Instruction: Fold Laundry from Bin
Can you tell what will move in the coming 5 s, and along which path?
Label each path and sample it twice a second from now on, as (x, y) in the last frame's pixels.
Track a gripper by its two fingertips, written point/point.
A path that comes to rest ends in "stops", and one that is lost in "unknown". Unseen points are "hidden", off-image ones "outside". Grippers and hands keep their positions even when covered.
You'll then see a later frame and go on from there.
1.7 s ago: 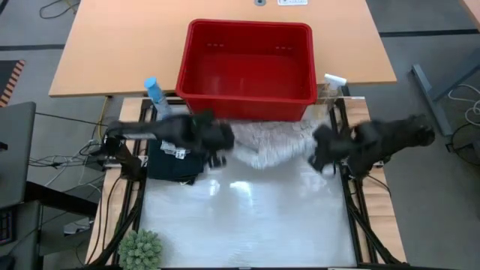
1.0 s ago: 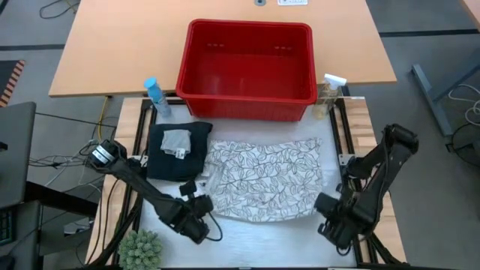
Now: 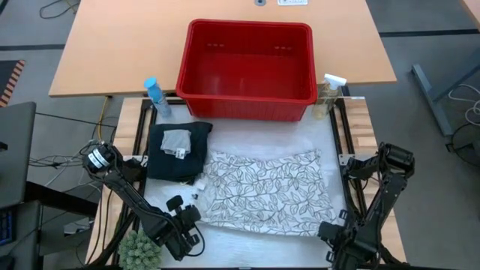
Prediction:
robot's left gripper: (196, 217)/(196, 217) (195, 223)/(197, 226) (196, 220)/(200, 231) (215, 217)/(214, 228) (224, 218)/(222, 230) (226, 222)/(224, 232) (224, 220)/(222, 229) (222, 223)/(221, 224) stops
robot's right gripper: (334, 235)/(335, 235) (333, 245)/(333, 241) (335, 261)/(336, 248) (335, 260)/(336, 247) (334, 259)/(336, 247) (334, 259)/(336, 247) (334, 259)/(336, 247) (334, 259)/(336, 246) (333, 259)/(335, 247) (331, 266)/(333, 254) (331, 266)/(333, 254)

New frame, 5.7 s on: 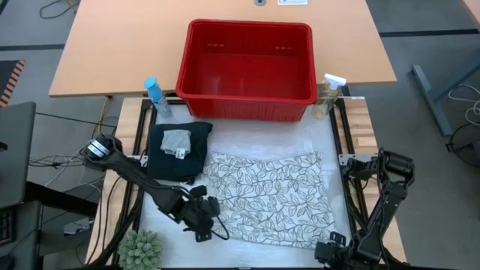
robot's left gripper: (215, 216)/(215, 216) (205, 220)/(205, 220) (205, 218)/(205, 218) (205, 218)/(205, 218) (205, 218)/(205, 218) (205, 217)/(205, 217) stops
robot's right gripper: outside/(325, 259) (323, 241)/(326, 229) (321, 244)/(323, 233) (321, 247)/(321, 235) (319, 248)/(318, 236) (320, 248)/(319, 237) (320, 244)/(320, 241) (322, 243)/(322, 242) (320, 250)/(319, 236) (318, 246)/(317, 239) (321, 244)/(321, 241)

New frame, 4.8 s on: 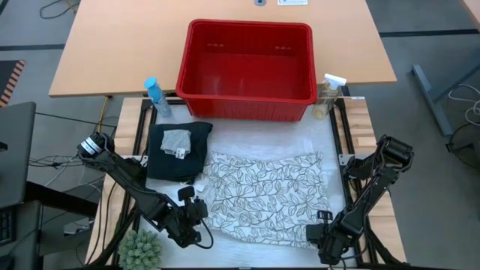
robot's left gripper: (206, 215)/(206, 215) (206, 214)/(206, 214) (205, 214)/(205, 214) (201, 199)/(201, 199) (197, 199)/(197, 199) (203, 201)/(203, 201) (202, 200)/(203, 202) (202, 194)/(205, 199) stops
robot's right gripper: (318, 246)/(318, 240) (322, 245)/(322, 245) (326, 235)/(326, 234) (320, 212)/(320, 212) (324, 203)/(324, 203) (324, 206)/(324, 206) (322, 205)/(324, 201) (320, 204)/(324, 199) (317, 204)/(321, 199) stops

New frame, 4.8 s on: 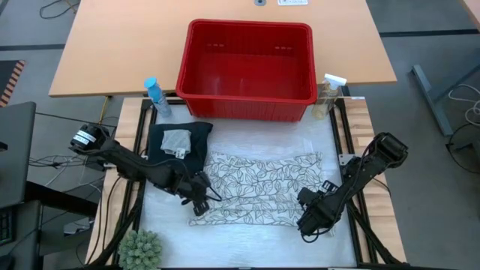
robot's left gripper: (207, 194)/(209, 199) (205, 197)/(206, 200) (207, 198)/(207, 198) (204, 198)/(206, 201) (196, 193)/(200, 200) (198, 192)/(198, 193) (207, 189)/(207, 196) (210, 187)/(208, 196) (212, 191)/(210, 200) (212, 193)/(210, 198) (211, 198)/(211, 198)

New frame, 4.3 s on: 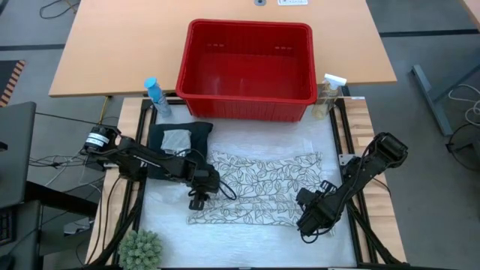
robot's left gripper: (212, 192)/(210, 198) (211, 196)/(210, 197) (211, 194)/(211, 194) (206, 184)/(206, 184) (203, 177)/(203, 178) (206, 177)/(207, 180) (226, 196)/(226, 200) (212, 204)/(212, 205) (203, 206)/(203, 207) stops
robot's right gripper: (313, 204)/(317, 199) (313, 204)/(317, 199) (313, 204)/(317, 199) (313, 204)/(317, 199) (314, 204)/(317, 199) (313, 204)/(317, 199) (323, 200)/(328, 197) (306, 198)/(306, 198) (310, 202)/(310, 202) (318, 246)/(323, 240) (316, 238)/(325, 229)

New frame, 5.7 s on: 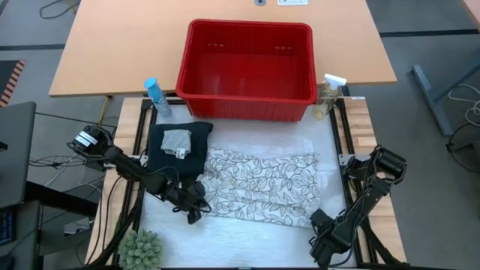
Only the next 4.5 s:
robot's left gripper: (205, 204)/(205, 205) (204, 205)/(205, 205) (202, 210)/(202, 210) (200, 211)/(200, 212) (201, 210)/(201, 211) (201, 210)/(201, 211) (200, 211)/(200, 211) (200, 211)/(200, 212) (204, 217)/(204, 217) (202, 221)/(202, 222)
robot's right gripper: (329, 231)/(330, 230) (343, 221)/(346, 218) (327, 224)/(333, 219) (307, 212)/(314, 204) (304, 205)/(312, 197) (302, 207)/(310, 199) (314, 201)/(322, 193) (320, 195)/(329, 188) (314, 177)/(326, 174) (313, 158)/(323, 156)

